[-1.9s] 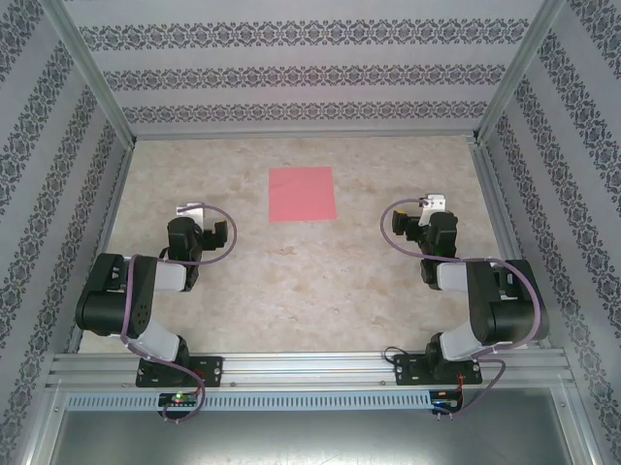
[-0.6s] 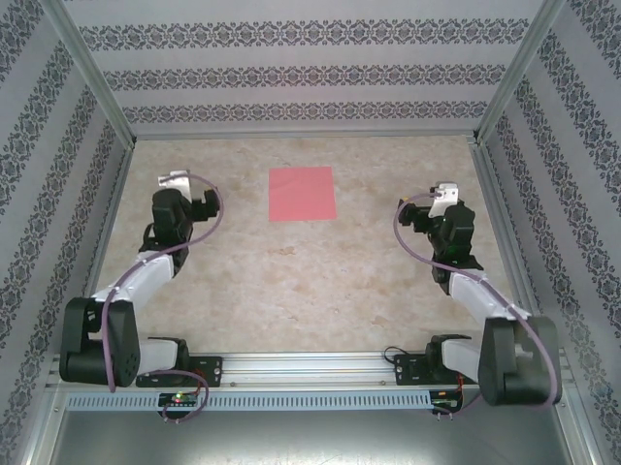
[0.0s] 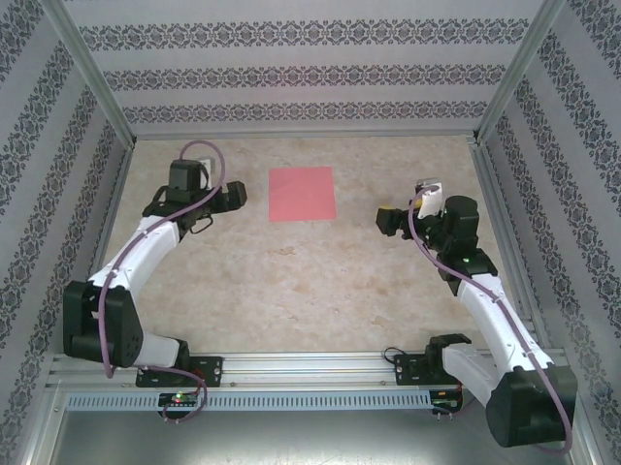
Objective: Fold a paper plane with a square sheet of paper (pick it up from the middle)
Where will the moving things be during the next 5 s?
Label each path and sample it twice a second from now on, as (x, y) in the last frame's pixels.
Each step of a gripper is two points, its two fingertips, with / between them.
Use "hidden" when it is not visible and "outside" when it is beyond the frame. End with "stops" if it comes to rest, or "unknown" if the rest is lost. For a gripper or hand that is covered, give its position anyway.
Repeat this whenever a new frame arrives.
pink square paper sheet: (302, 194) (302, 194) (302, 194) (302, 194) (302, 195) (302, 221) (309, 250) (311, 261) stops
robot's left gripper: (209, 197)/(240, 192) (248, 205)/(279, 204) (270, 197)/(298, 199) (281, 192)/(310, 195) (282, 194)/(311, 199) (282, 219)/(311, 227) (288, 250)/(318, 261) (290, 261)/(322, 268) (288, 259)/(321, 266) (252, 248)/(285, 253) (233, 253)/(263, 251)
robot's right gripper: (379, 208)/(409, 203) (359, 226)/(385, 217) (350, 220)/(376, 213) (350, 217)/(376, 211) (355, 214)/(383, 209) (366, 213)/(395, 210) (369, 225)/(397, 223) (372, 231)/(400, 231) (368, 238)/(396, 238) (339, 252)/(370, 250) (306, 256)/(339, 251)

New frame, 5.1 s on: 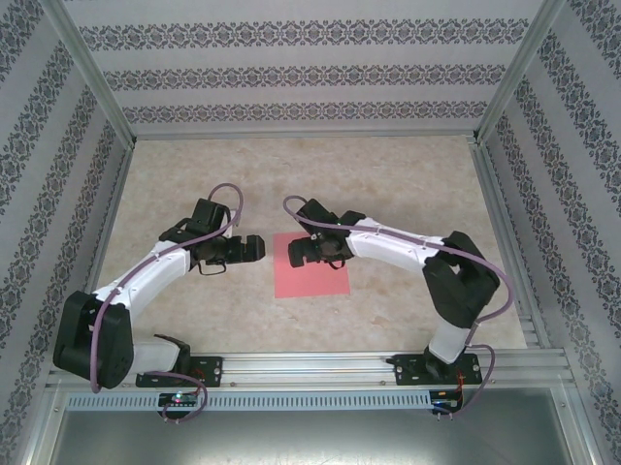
robot's right gripper: (299, 258)/(331, 253) (295, 257)/(327, 254) (298, 259)/(329, 256) (300, 257)/(328, 255) (299, 254)/(328, 250) (296, 255)/(323, 253) (297, 256)/(321, 254) (301, 254)/(318, 253) (301, 248)/(325, 246) (300, 255)/(325, 252) (300, 255)/(321, 252)

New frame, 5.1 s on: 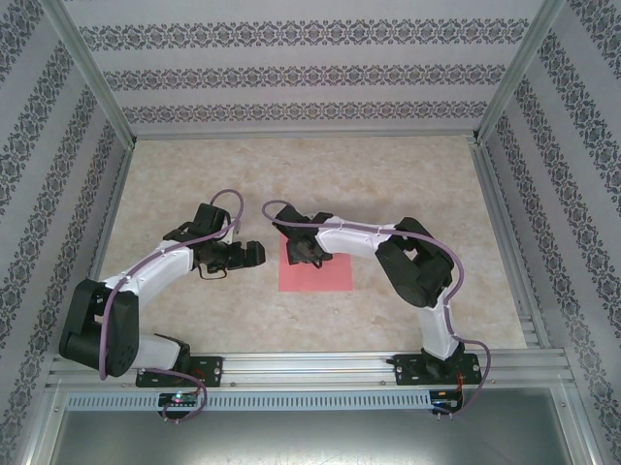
pink square paper sheet: (314, 259) (314, 259) (314, 258) (314, 257) (313, 256) (309, 254) (295, 241) (298, 251) (311, 261) stops
robot's left gripper: (232, 264)/(261, 259) (232, 264)/(261, 260) (232, 264)/(261, 260) (233, 265)/(262, 260) (236, 262)/(264, 257) (236, 261)/(264, 255) (232, 250)/(261, 245) (242, 241)/(268, 232) (268, 246)/(290, 238) (291, 248)/(310, 243) (299, 249)/(316, 245)
robot's right gripper: (300, 255)/(321, 252) (300, 255)/(322, 252) (304, 256)/(329, 253) (305, 255)/(328, 254) (308, 253)/(324, 252) (311, 248)/(318, 248) (301, 236)/(305, 236) (308, 245)/(312, 247) (322, 257)/(327, 260) (327, 258)/(336, 262) (331, 252)/(342, 256)

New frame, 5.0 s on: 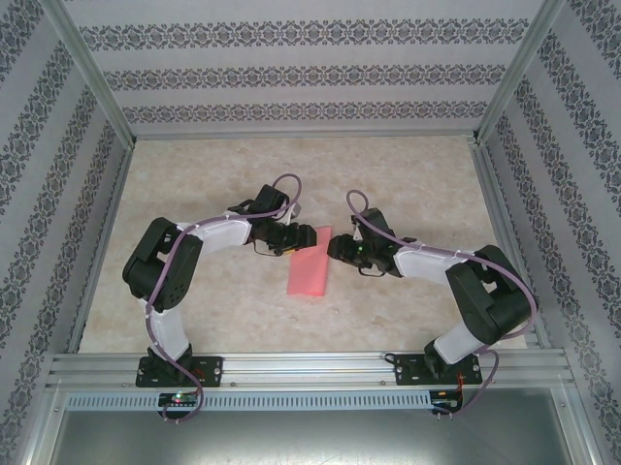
pink square paper sheet: (310, 261) (310, 262) (314, 262) (318, 260) (320, 261) (322, 263) (324, 264) (329, 265) (334, 267) (340, 271) (342, 272)
robot's left gripper: (299, 249)/(316, 245) (298, 244)/(315, 241) (296, 242)/(313, 240) (299, 240)/(316, 238) (314, 237)/(320, 236) (333, 239)/(334, 238) (347, 240)/(347, 240) (352, 246)/(361, 246) (346, 229)/(363, 230) (329, 243)/(344, 244) (322, 256)/(335, 257)
robot's right gripper: (331, 250)/(342, 254) (325, 238)/(337, 243) (331, 244)/(339, 247) (339, 246)/(345, 248) (343, 244)/(350, 246) (350, 241)/(359, 245) (361, 246)/(371, 252) (372, 247)/(383, 256) (375, 255)/(385, 268) (374, 259)/(387, 272) (368, 257)/(382, 266)

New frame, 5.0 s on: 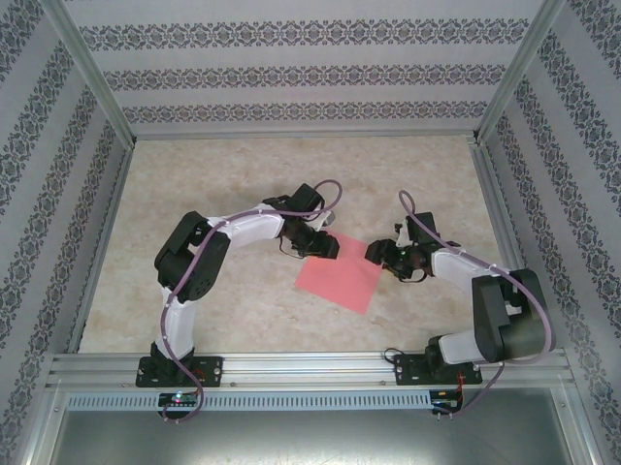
pink square paper sheet: (342, 272) (339, 272) (337, 271) (337, 271) (335, 270) (334, 269) (332, 264) (320, 253) (306, 248) (306, 254) (308, 259)
robot's left gripper: (322, 256)/(335, 257) (319, 262)/(331, 263) (288, 248)/(305, 248) (260, 258)/(280, 255) (261, 259)/(281, 255) (263, 259)/(282, 255) (263, 259)/(283, 255) (261, 253)/(280, 250) (259, 240)/(275, 235) (288, 254)/(301, 249) (296, 258)/(304, 256)
robot's right gripper: (367, 257)/(382, 266) (364, 254)/(378, 263) (348, 255)/(373, 265) (322, 257)/(350, 268) (326, 260)/(353, 270) (326, 260)/(349, 267) (330, 258)/(341, 261) (322, 241)/(326, 242) (304, 230)/(307, 232) (313, 252)/(317, 255) (315, 258)/(321, 260)

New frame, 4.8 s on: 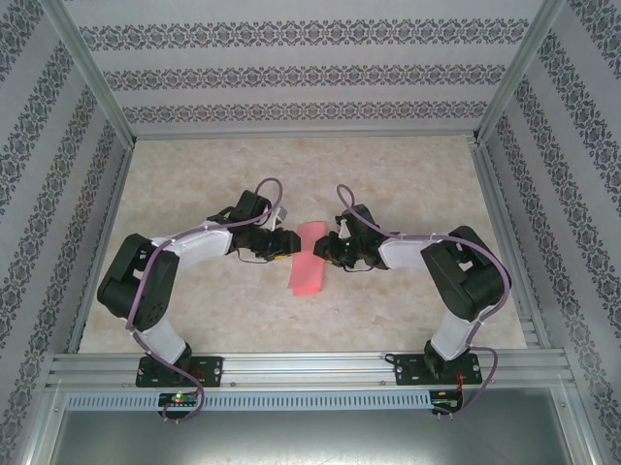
pink square paper sheet: (309, 258) (308, 261) (309, 263) (308, 261) (305, 264) (303, 268) (302, 271) (302, 274) (302, 276) stops
robot's left gripper: (291, 254)/(302, 250) (297, 261)/(305, 259) (298, 262)/(305, 260) (301, 255)/(309, 254) (295, 248)/(304, 246) (287, 243)/(296, 241) (280, 248)/(289, 245) (279, 252)/(282, 250) (279, 252)/(281, 251) (280, 252)/(281, 251) (279, 247)/(283, 246)
robot's right gripper: (314, 252)/(319, 255) (313, 257)/(322, 260) (319, 247)/(331, 250) (322, 248)/(334, 251) (317, 250)/(329, 251) (314, 256)/(325, 253) (309, 259)/(319, 255) (310, 260)/(320, 256) (310, 264)/(319, 259) stops

